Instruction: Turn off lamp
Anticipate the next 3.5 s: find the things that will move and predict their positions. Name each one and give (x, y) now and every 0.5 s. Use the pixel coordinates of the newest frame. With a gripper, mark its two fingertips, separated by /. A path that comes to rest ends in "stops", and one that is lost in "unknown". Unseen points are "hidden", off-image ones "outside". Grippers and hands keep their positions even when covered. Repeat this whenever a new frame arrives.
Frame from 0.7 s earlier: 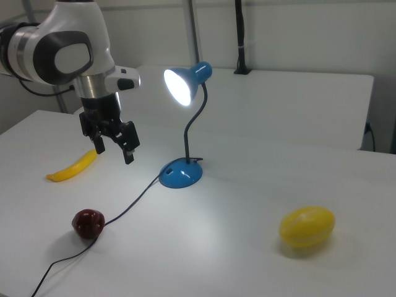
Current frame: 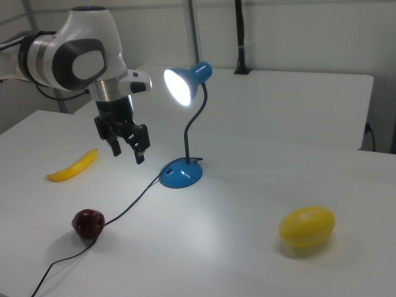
black two-finger gripper: (117, 154)/(140, 162) (135, 157)/(150, 163) (152, 161)/(161, 164) (166, 165)/(169, 167) (164, 171)/(168, 173) (164, 172)/(167, 173) (159, 168)/(163, 170) (143, 157)/(152, 162)

